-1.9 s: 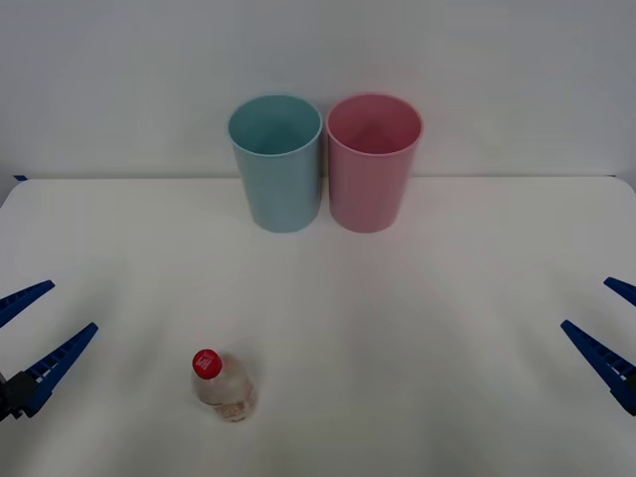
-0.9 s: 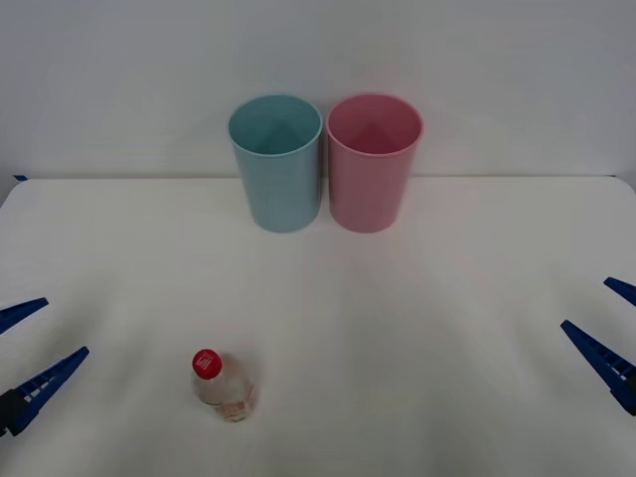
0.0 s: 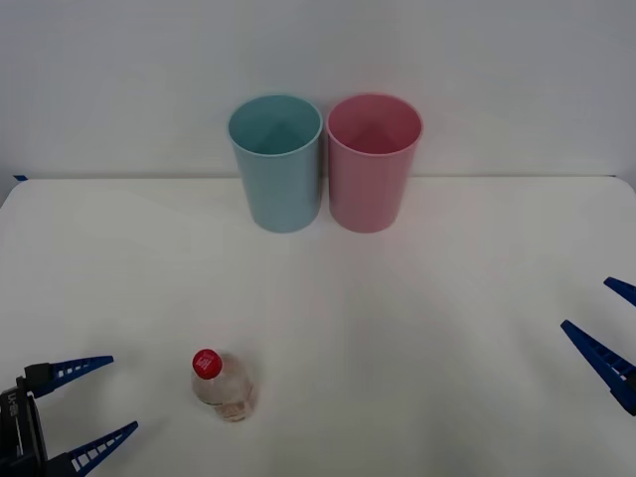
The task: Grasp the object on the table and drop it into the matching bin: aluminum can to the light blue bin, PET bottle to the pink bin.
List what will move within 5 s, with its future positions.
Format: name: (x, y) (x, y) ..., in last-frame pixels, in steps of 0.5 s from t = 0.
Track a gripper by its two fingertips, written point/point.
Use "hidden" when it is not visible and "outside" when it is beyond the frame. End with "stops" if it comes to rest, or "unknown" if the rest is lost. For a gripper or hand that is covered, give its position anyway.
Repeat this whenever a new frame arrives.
PET bottle with red cap: (224, 387) (224, 387) (224, 387) (224, 387) (223, 386) (222, 383) (221, 369) (210, 330) (185, 277) (174, 208) (194, 138)
robot's left gripper: (136, 425)/(113, 364) (172, 439)/(150, 377) (208, 431)/(182, 370) (239, 420)/(210, 361) (262, 409)/(230, 352) (259, 398)/(236, 356) (248, 380)/(240, 366) (238, 344)/(229, 333) (217, 280)/(207, 272) (201, 216)/(190, 209) (221, 138)/(210, 132)

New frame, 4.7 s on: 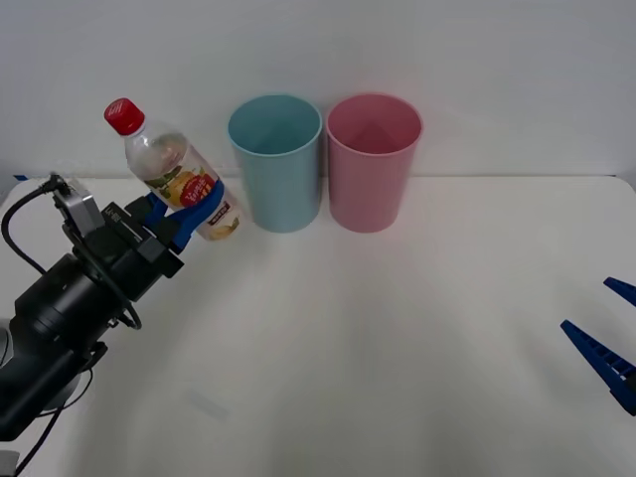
PET bottle with red cap: (178, 174) (209, 107) (251, 57) (310, 33) (345, 26) (360, 33) (376, 41) (379, 97) (376, 163) (376, 161) (373, 155)
robot's left gripper: (211, 182)/(200, 175) (231, 104)/(220, 98) (276, 57)/(265, 51) (332, 38)/(320, 32) (384, 18)/(370, 11) (399, 16)/(385, 8) (403, 19)/(385, 9) (429, 35)/(369, 3) (393, 47)/(334, 18) (318, 79)/(262, 48) (220, 122)/(166, 85)

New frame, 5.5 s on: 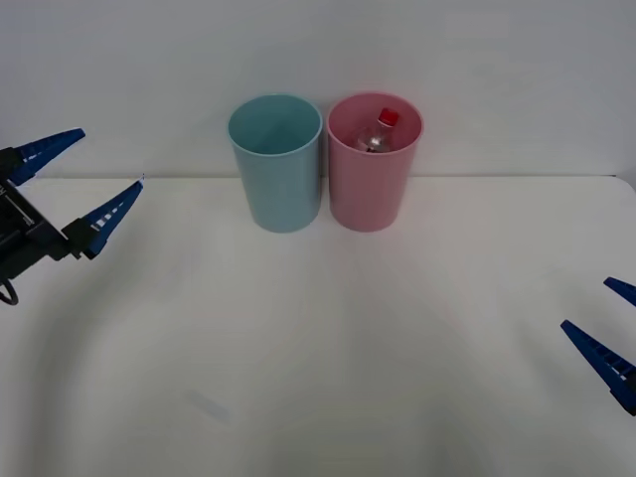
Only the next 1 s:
robot's left gripper: (136, 182)/(82, 134) (64, 250)/(9, 197) (15, 316)/outside

